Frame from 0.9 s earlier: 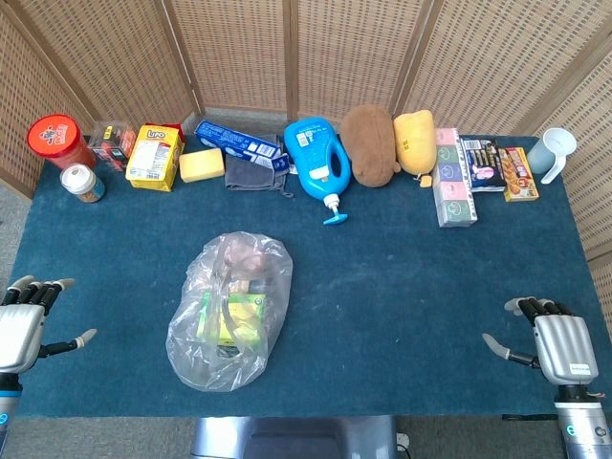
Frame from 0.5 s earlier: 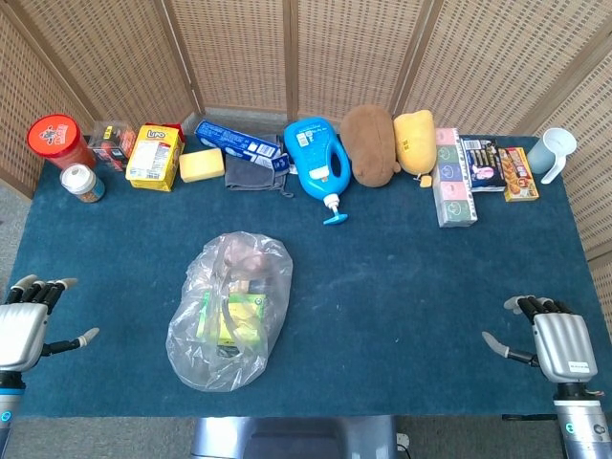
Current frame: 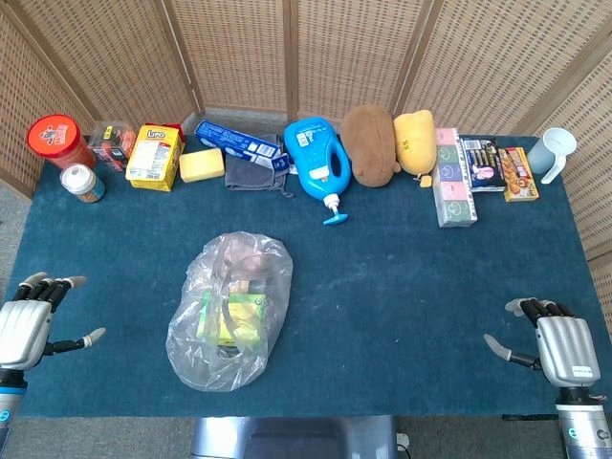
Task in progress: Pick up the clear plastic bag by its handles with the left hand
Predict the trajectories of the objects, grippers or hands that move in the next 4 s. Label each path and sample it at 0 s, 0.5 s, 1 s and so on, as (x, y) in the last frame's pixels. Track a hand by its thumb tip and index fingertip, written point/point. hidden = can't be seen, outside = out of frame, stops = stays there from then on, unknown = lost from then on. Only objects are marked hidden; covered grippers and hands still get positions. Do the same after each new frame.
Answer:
clear plastic bag with groceries: (230, 311) (230, 311) (230, 311) (230, 311) (230, 311) (231, 310) (229, 308) (225, 294) (222, 277)
left robot hand: (105, 329)/(86, 279) (146, 339)/(144, 289) (185, 340)/(193, 292) (217, 337)/(228, 290) (247, 334)/(261, 298) (255, 324)/(273, 298) (246, 271)/(277, 263) (230, 226)/(249, 235) (228, 189)/(237, 201)
right robot hand: (485, 335)/(506, 308) (488, 338)/(509, 310) (491, 339)/(512, 311) (494, 341)/(517, 314) (500, 344)/(523, 316) stops

